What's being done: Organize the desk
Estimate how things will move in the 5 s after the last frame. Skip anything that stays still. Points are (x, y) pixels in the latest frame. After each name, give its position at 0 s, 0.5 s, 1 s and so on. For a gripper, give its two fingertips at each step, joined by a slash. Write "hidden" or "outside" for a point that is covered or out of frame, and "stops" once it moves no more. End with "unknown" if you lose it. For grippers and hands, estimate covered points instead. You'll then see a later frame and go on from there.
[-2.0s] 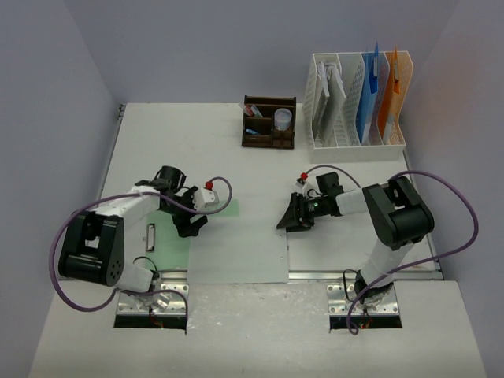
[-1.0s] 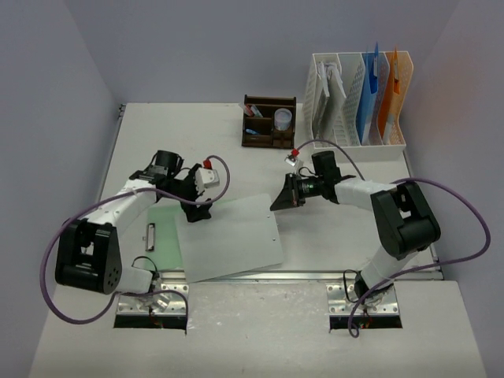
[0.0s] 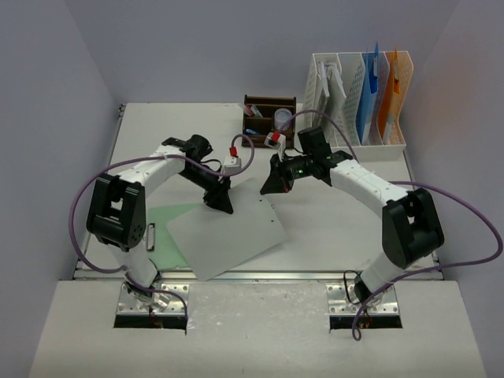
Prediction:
white clipboard: (228, 228) (228, 227) (219, 201) (217, 196) (224, 200) (271, 155) (342, 162) (372, 149) (374, 128) (373, 120) (373, 117)
green clipboard: (193, 235) (193, 235) (190, 225) stops
robot's left gripper: (235, 206)/(234, 211) (233, 209)/(233, 209) (214, 181)/(214, 181) (214, 181)/(214, 181) (214, 177)/(213, 184) (199, 148)/(204, 171) (164, 117)/(188, 133) (164, 120)/(189, 132) (164, 124)/(188, 136) stops
robot's right gripper: (260, 192)/(260, 192) (264, 186)/(272, 174) (283, 170)/(291, 164) (255, 179)/(261, 176) (254, 180)/(255, 180) (299, 144)/(299, 144) (356, 148)/(356, 148) (385, 133)/(386, 133) (394, 89)/(395, 89) (390, 98)/(391, 98) (391, 86)/(391, 86)

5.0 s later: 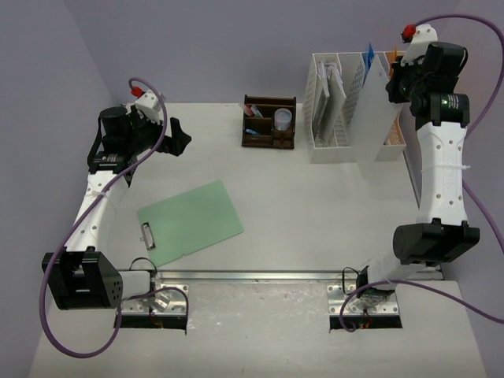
white clipboard: (373, 117) (393, 100) (407, 89) (391, 91) (370, 92) (365, 87) (358, 96) stops
blue clipboard: (365, 96) (371, 96) (377, 96) (376, 97) (381, 97) (383, 98) (381, 98) (383, 98) stops
orange clipboard: (391, 98) (393, 97) (396, 96) hidden (404, 96) stops
robot's left gripper: (165, 126)/(189, 138) (165, 128)/(189, 139) (166, 129)/(189, 140) (166, 130)/(190, 141) (166, 130)/(190, 141) (166, 132)/(190, 142) (167, 134)/(190, 145) (165, 138)/(188, 149) (150, 161)/(173, 162) (129, 198)/(148, 183) (130, 211)/(145, 201)
robot's right gripper: (392, 85)/(392, 85) (423, 71)/(424, 71) (437, 59)/(438, 59) (416, 60)/(416, 60) (387, 64)/(387, 64) (381, 58)/(381, 58) (374, 68)/(374, 68) (368, 72)/(383, 72) (374, 45)/(395, 41) (260, 146)/(269, 141) (244, 186)/(252, 185)

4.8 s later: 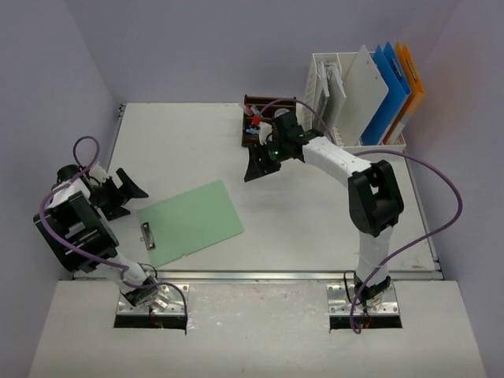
green clipboard: (190, 223) (190, 223) (190, 223) (190, 223) (193, 222) (202, 213) (210, 199) (213, 195) (216, 193) (219, 192) (232, 184)
robot's left gripper: (130, 211)/(146, 197) (115, 214)/(137, 206) (124, 222)/(144, 218) (129, 228)/(151, 226) (142, 229)/(149, 229) (157, 220)/(162, 218) (165, 211)/(170, 208) (170, 212)/(174, 210) (171, 207)/(175, 205) (175, 210)/(180, 205) (150, 178)/(166, 173)
robot's right gripper: (246, 180)/(254, 177) (247, 193)/(254, 192) (252, 190)/(260, 188) (251, 187)/(260, 185) (252, 187)/(260, 184) (255, 178)/(262, 168) (235, 232)/(231, 215) (208, 228)/(201, 214) (196, 223)/(190, 214) (190, 217)/(190, 217) (200, 191)/(200, 191)

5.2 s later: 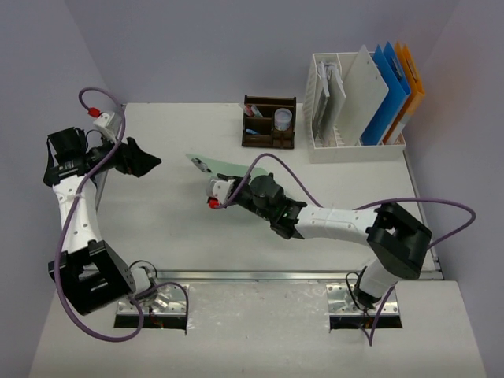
green clipboard: (240, 180) (243, 188) (246, 190) (248, 188) (250, 190) (248, 191) (248, 190) (249, 188) (252, 186) (255, 187) (285, 115)
robot's left gripper: (143, 151)/(160, 160) (189, 165)/(192, 187) (208, 174)/(207, 188) (208, 175)/(208, 177) (214, 177)/(214, 178) (215, 176)/(214, 178) (216, 177)/(216, 178) (217, 175)/(217, 176) (217, 174)/(217, 176) (194, 138)/(205, 164) (163, 111)/(187, 124)
robot's right gripper: (217, 177)/(217, 177) (231, 182)/(231, 182) (230, 189)/(230, 189) (235, 195)/(242, 174) (240, 175)/(245, 161) (238, 183)/(240, 174) (236, 174)/(239, 163) (236, 184)/(238, 171) (235, 177)/(235, 175) (248, 170)/(249, 168) (300, 101)/(302, 99)

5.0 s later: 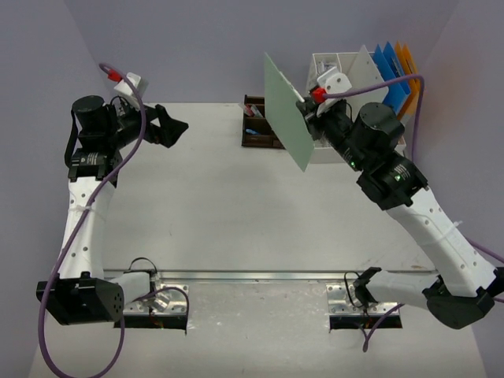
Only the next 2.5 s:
green clipboard: (287, 110) (368, 38) (366, 76) (355, 94) stops
robot's left gripper: (163, 111)/(187, 124) (168, 117)/(190, 129) (169, 120)/(191, 132) (169, 123)/(191, 133) (168, 124)/(190, 133) (160, 133)/(184, 136)
robot's right gripper: (300, 101)/(302, 99) (381, 11)/(384, 10) (388, 46)/(390, 46) (367, 66)/(369, 66) (358, 80)/(368, 80) (356, 80)/(386, 70)

